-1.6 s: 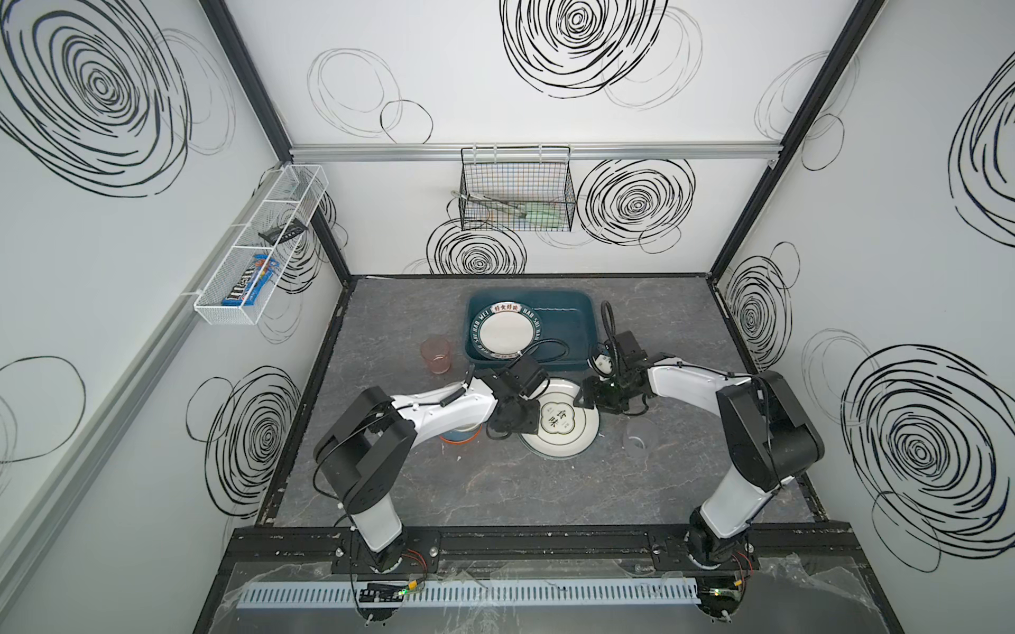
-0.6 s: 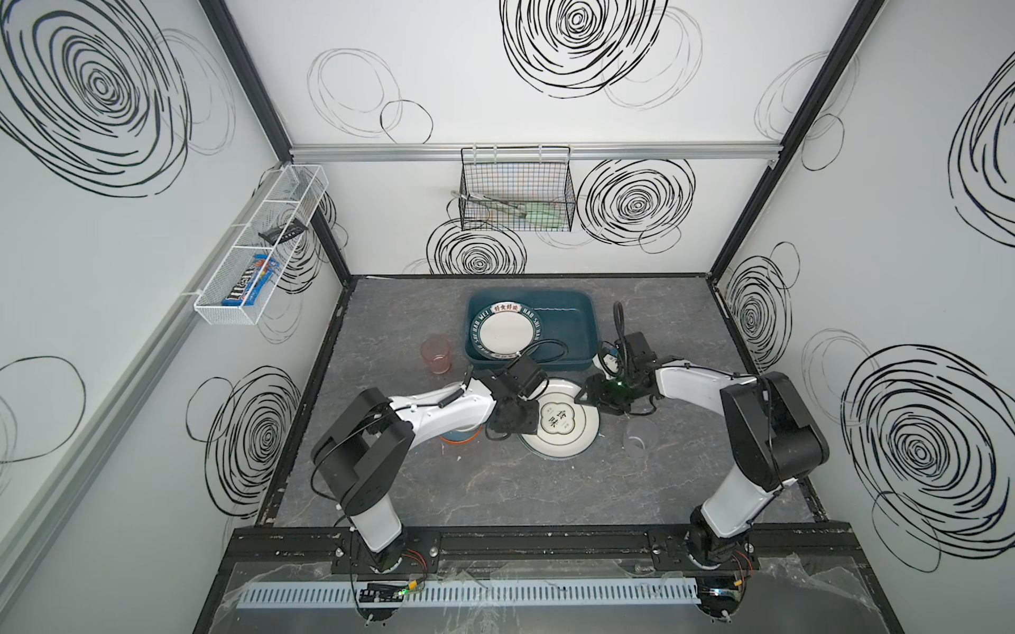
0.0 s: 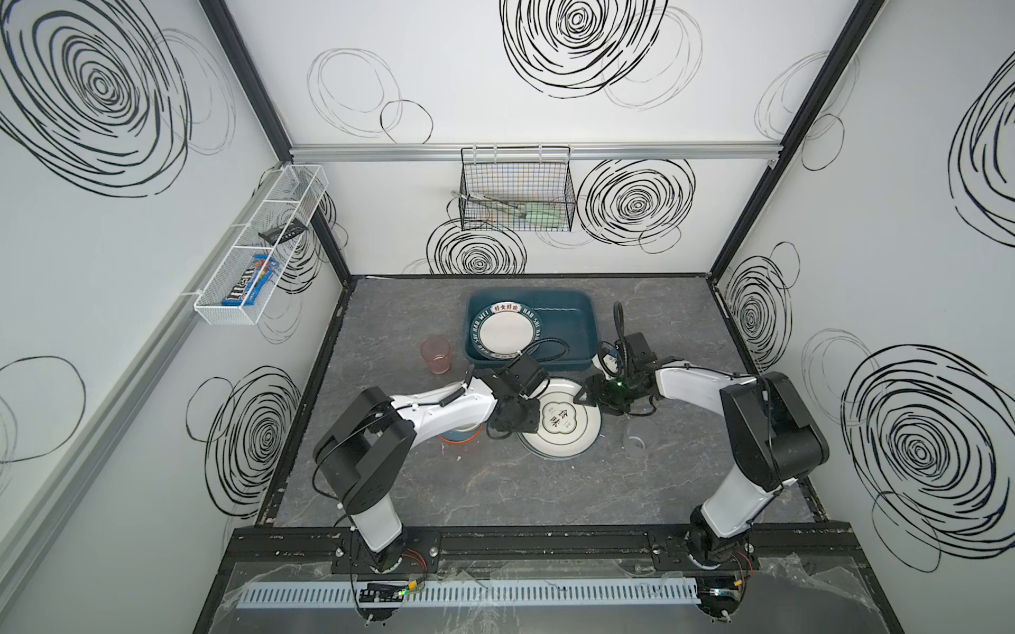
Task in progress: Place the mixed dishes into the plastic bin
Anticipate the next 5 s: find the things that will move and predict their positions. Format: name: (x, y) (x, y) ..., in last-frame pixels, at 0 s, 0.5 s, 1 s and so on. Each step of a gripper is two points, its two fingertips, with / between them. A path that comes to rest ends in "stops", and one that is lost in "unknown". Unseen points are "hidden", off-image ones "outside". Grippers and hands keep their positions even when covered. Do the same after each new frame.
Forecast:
white plate with black motif: (560, 417) (562, 417) (565, 417) (566, 416) (565, 413) (565, 409) (565, 391) (556, 358) (536, 333) (520, 321) (512, 324)
robot's left gripper: (527, 423)/(544, 423) (529, 424)/(546, 424) (532, 424)/(550, 424) (534, 424)/(552, 424) (533, 423)/(551, 423) (533, 415)/(552, 414) (518, 386)/(542, 384) (482, 374)/(506, 365) (457, 373)/(480, 361) (451, 382)/(472, 369) (451, 386)/(473, 373)
robot's right gripper: (571, 401)/(586, 406) (576, 398)/(591, 403) (580, 397)/(594, 401) (585, 399)/(596, 402) (592, 396)/(596, 397) (594, 390)/(596, 391) (596, 373)/(598, 373) (590, 344)/(591, 344) (566, 320)/(567, 320) (547, 308)/(548, 308) (539, 311)/(540, 311)

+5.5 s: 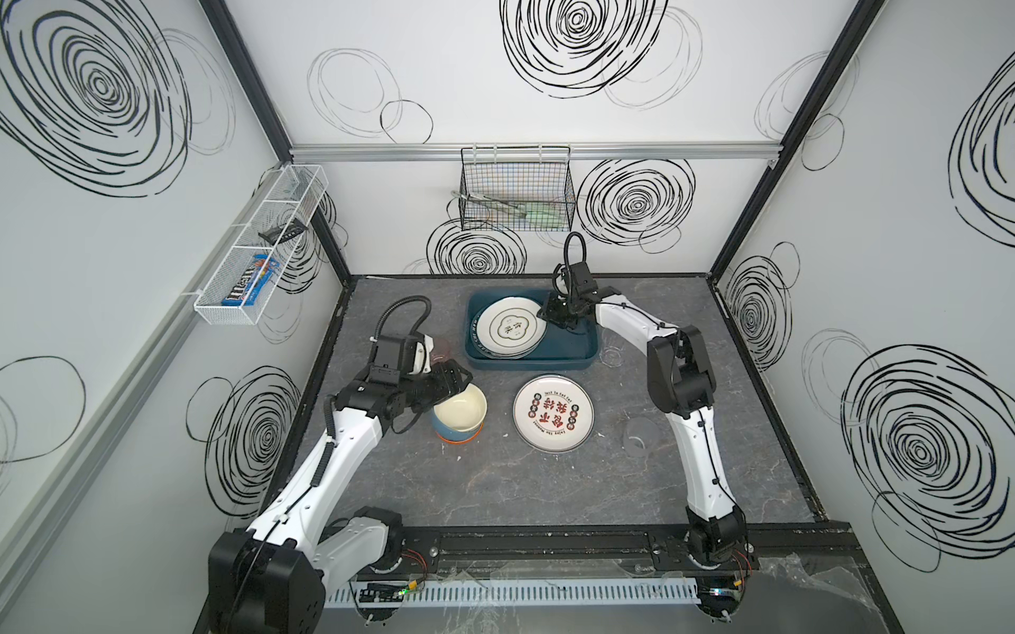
robot's left gripper: (451, 388)/(473, 375) (453, 388)/(474, 376) (467, 394)/(490, 383) (495, 401)/(521, 396) (516, 418)/(544, 417) (522, 429)/(550, 429) (523, 430)/(552, 429) (523, 430)/(552, 429) (523, 429)/(551, 429) (518, 420)/(546, 418) (509, 409)/(537, 406)
robot's right gripper: (536, 312)/(542, 315) (533, 315)/(545, 320) (545, 321)/(558, 325) (565, 343)/(577, 347) (587, 371)/(599, 376) (585, 385)/(596, 390) (577, 393)/(587, 396) (571, 399)/(578, 401) (572, 400)/(573, 400) (575, 393)/(576, 393) (586, 383)/(587, 383)

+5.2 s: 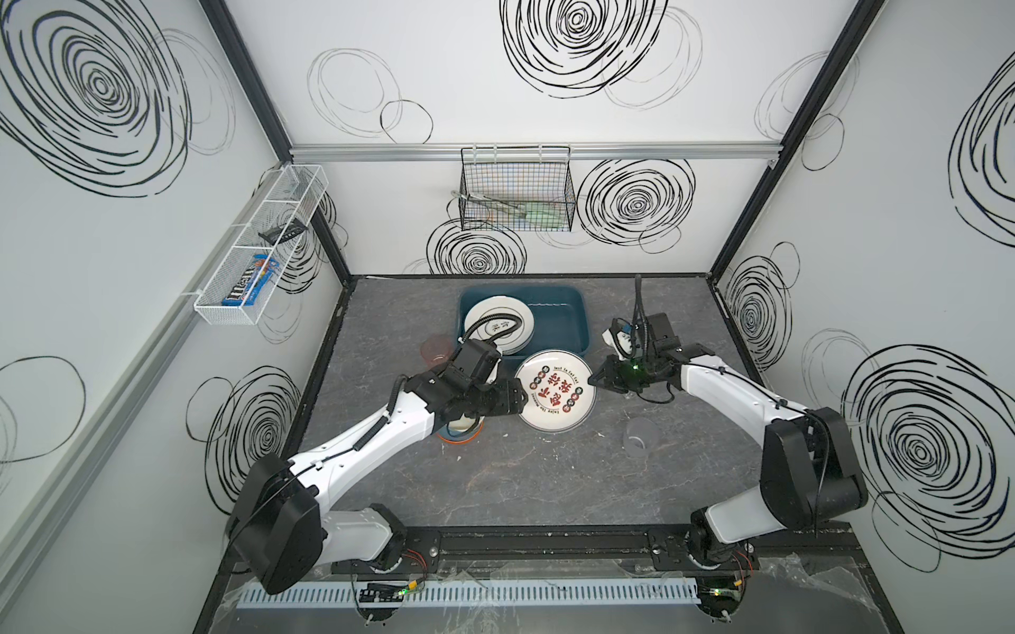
white plate with red characters: (555, 390) (546, 362) (534, 336) (523, 326) (514, 321) (508, 319) (505, 320) stops
robot's left gripper: (504, 401)/(532, 397) (485, 386)/(512, 378) (467, 378)/(493, 368) (464, 383)/(489, 372) (459, 384)/(484, 373) (458, 390)/(483, 378) (457, 392)/(482, 380) (456, 393)/(481, 381) (456, 392)/(480, 381) (452, 395)/(477, 384) (440, 395)/(467, 385)
robot's right gripper: (587, 381)/(588, 381) (583, 356)/(584, 356) (569, 331)/(570, 331) (550, 316)/(551, 316) (542, 312)/(542, 313) (536, 316)/(537, 317) (533, 316)/(534, 317) (527, 313)/(535, 317) (533, 318)/(543, 322) (545, 317)/(555, 321) (545, 353)/(556, 355)

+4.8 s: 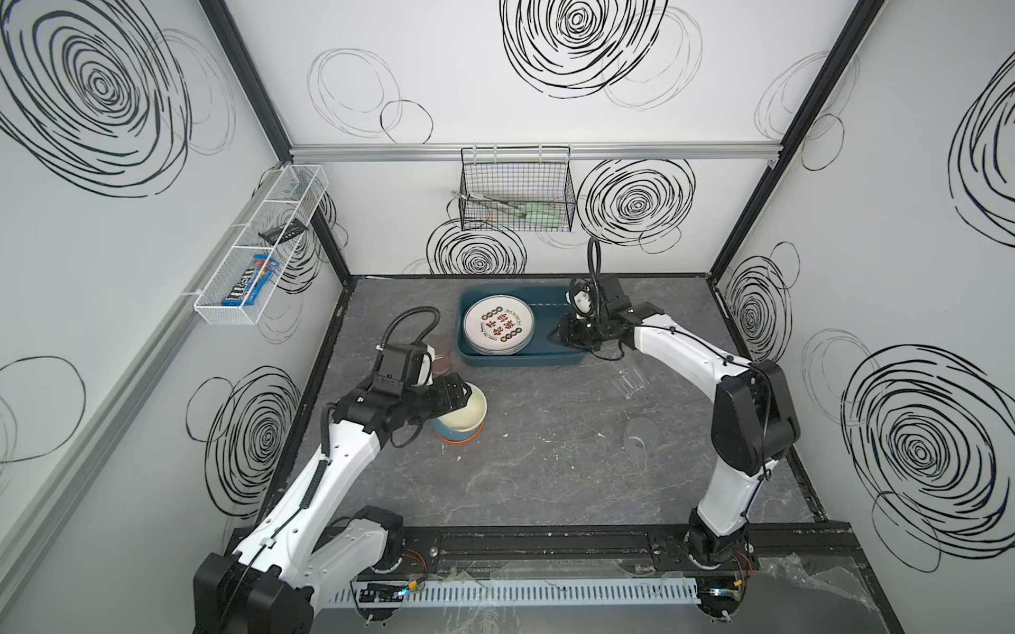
cream bowl: (460, 407) (460, 407) (460, 407) (461, 406) (463, 401) (465, 397) (468, 391) (486, 382) (510, 384) (526, 378) (535, 358)
robot's left gripper: (447, 401)/(473, 389) (435, 389)/(458, 382) (436, 391)/(452, 388) (441, 390)/(453, 387) (444, 393)/(451, 392) (446, 397)/(448, 396) (446, 391)/(449, 390) (463, 378)/(465, 378) (493, 378)/(495, 378) (503, 380)/(505, 380) (504, 369)/(512, 369)
robot's right gripper: (545, 336)/(556, 339) (548, 381)/(559, 382) (552, 388)/(562, 389) (553, 391)/(563, 391) (552, 390)/(563, 391) (552, 390)/(562, 391) (551, 390)/(562, 390) (538, 364)/(552, 364) (532, 365)/(548, 365) (531, 374)/(540, 374) (539, 375)/(542, 375)

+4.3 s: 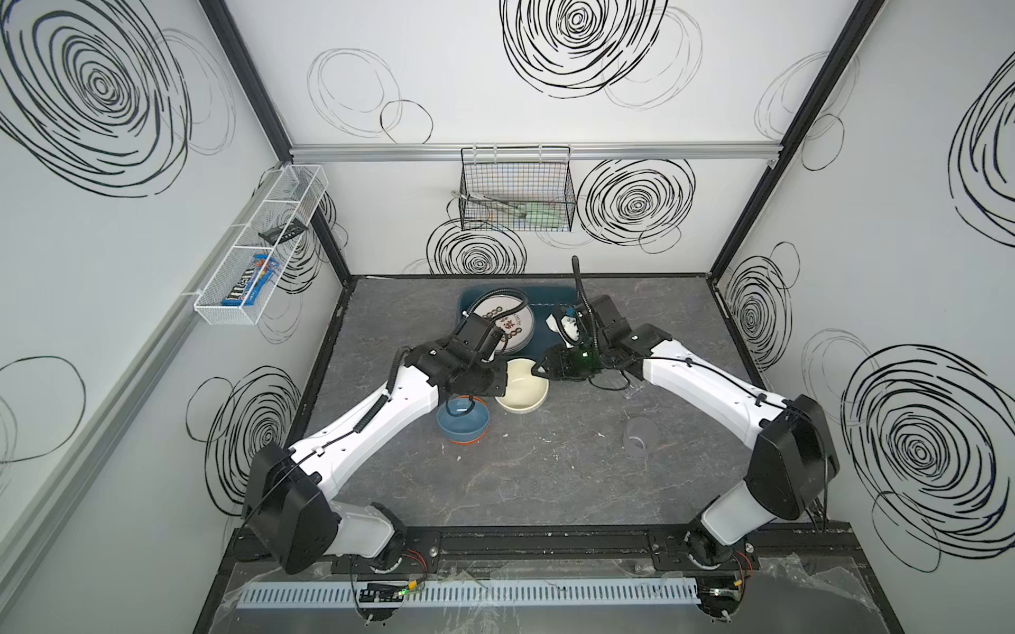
cream bowl: (522, 387) (531, 366) (541, 346) (550, 325) (555, 306) stops
robot's left gripper: (501, 379)/(504, 380) (503, 376)/(507, 376) (496, 363)/(512, 362) (462, 375)/(485, 370) (452, 389)/(474, 383) (451, 393)/(473, 387) (450, 397)/(472, 391) (451, 398)/(473, 392) (449, 399)/(471, 391) (439, 402)/(463, 393) (434, 422)/(457, 411)
robot's right gripper: (529, 372)/(542, 372) (535, 376)/(539, 375) (545, 363)/(547, 363) (566, 323)/(568, 323) (573, 304)/(575, 304) (577, 300)/(579, 300) (574, 300)/(576, 300) (569, 298)/(575, 299) (571, 291)/(580, 293) (579, 295)/(590, 297) (570, 345)/(583, 345)

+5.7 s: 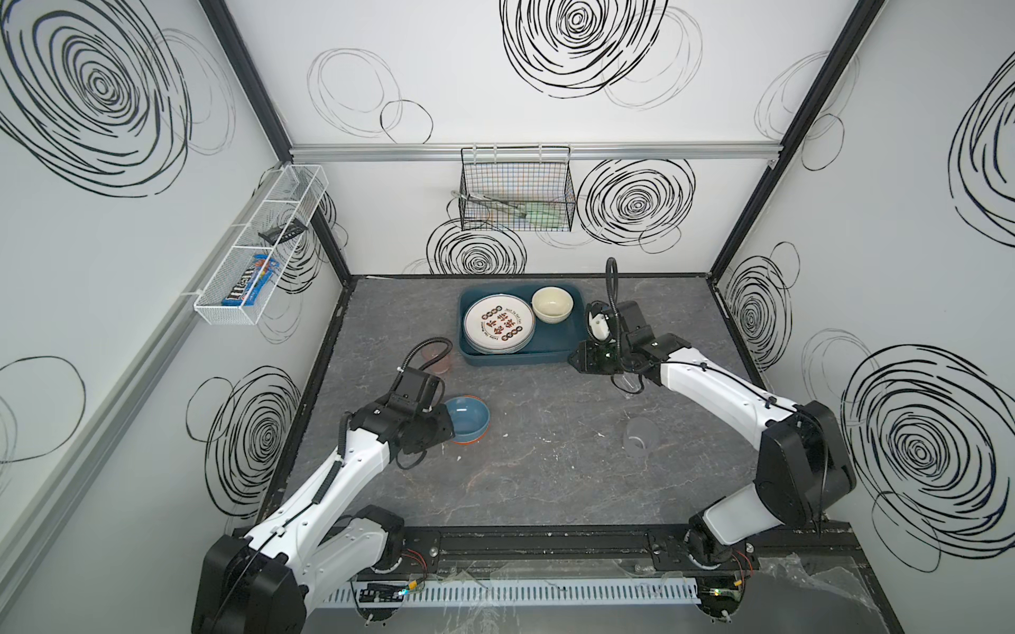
blue bowl: (463, 418) (465, 417) (469, 415) (472, 411) (473, 404) (474, 400) (476, 399) (482, 393) (512, 356) (542, 311) (557, 296)
robot's left gripper: (441, 433)/(457, 425) (446, 430)/(455, 425) (451, 424)/(453, 423) (451, 421)/(452, 420) (452, 408)/(454, 407) (453, 407)/(454, 406) (452, 406)/(454, 406) (455, 395)/(465, 390) (446, 398)/(464, 389) (443, 404)/(462, 394) (443, 408)/(461, 399)
robot's right gripper: (566, 359)/(578, 360) (566, 361)/(578, 361) (566, 362)/(579, 363) (566, 363)/(579, 364) (535, 368)/(551, 367) (496, 392)/(511, 389) (480, 393)/(489, 392) (493, 390)/(495, 389) (522, 357)/(523, 357) (559, 308)/(560, 308) (579, 296)/(580, 296)

